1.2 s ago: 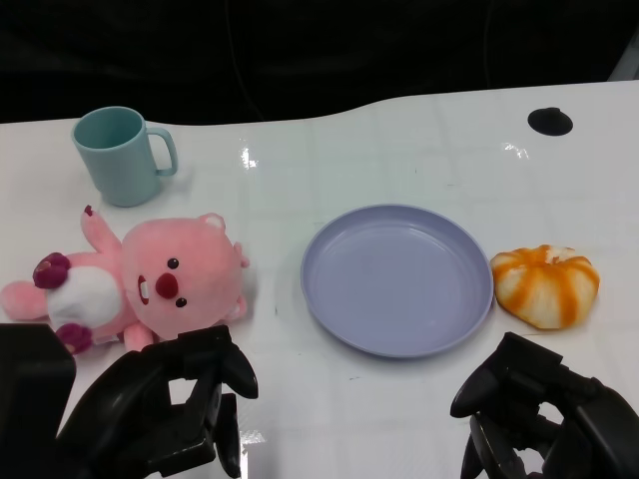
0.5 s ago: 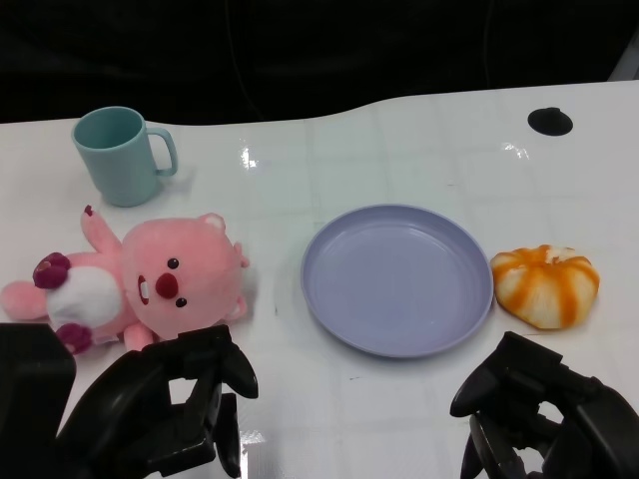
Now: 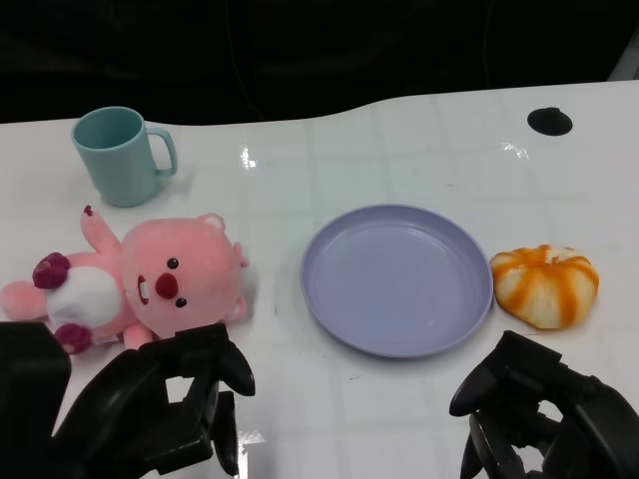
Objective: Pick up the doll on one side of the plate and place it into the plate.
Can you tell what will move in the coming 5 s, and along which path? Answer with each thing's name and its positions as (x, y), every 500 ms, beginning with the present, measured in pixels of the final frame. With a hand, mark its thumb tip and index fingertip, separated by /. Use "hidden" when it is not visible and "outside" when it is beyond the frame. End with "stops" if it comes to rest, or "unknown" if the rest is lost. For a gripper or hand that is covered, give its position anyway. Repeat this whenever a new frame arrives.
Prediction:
pink plush doll: (138, 283) (138, 283) (138, 283) (138, 283) (138, 283) (138, 280) (138, 275) (138, 271) (147, 272) (192, 232) (258, 230)
left robot hand: (235, 474)/(251, 394) (251, 415)/(252, 336) (216, 343)/(232, 254) (172, 318)/(189, 208) (131, 319)/(146, 203) (112, 316)/(129, 214) (110, 311)/(124, 230) (109, 307)/(120, 244) (124, 303)/(128, 246) (172, 263)/(175, 204) (234, 256)/(238, 192)
right robot hand: (464, 477)/(452, 413) (459, 477)/(447, 413) (456, 477)/(445, 412) (458, 476)/(447, 410) (460, 476)/(449, 410) (461, 477)/(449, 411) (461, 477)/(449, 413) (462, 477)/(450, 417) (462, 477)/(451, 418) (460, 477)/(447, 419) (457, 477)/(442, 423)

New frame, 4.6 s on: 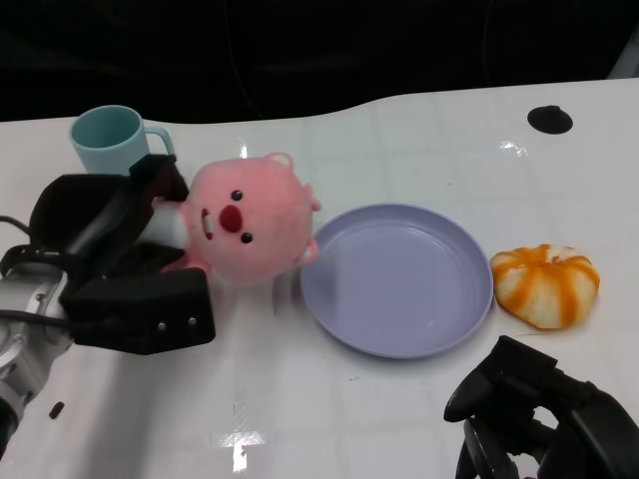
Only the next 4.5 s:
pink plush doll: (203, 222) (272, 232) (340, 243) (409, 253) (403, 257) (397, 260) stops
left robot hand: (183, 253)/(186, 194) (247, 256)/(251, 191) (310, 259)/(316, 189) (374, 261)/(381, 187) (361, 246)/(376, 167) (337, 233)/(363, 154) (284, 279)/(308, 215) (252, 402)/(262, 323) (238, 471)/(254, 378) (245, 477)/(261, 392)
right robot hand: (459, 477)/(446, 419) (456, 477)/(441, 424) (453, 477)/(436, 430) (449, 477)/(430, 435) (451, 477)/(434, 431) (452, 477)/(436, 427) (451, 477)/(434, 426) (453, 477)/(437, 425) (464, 477)/(450, 422) (477, 477)/(465, 418)

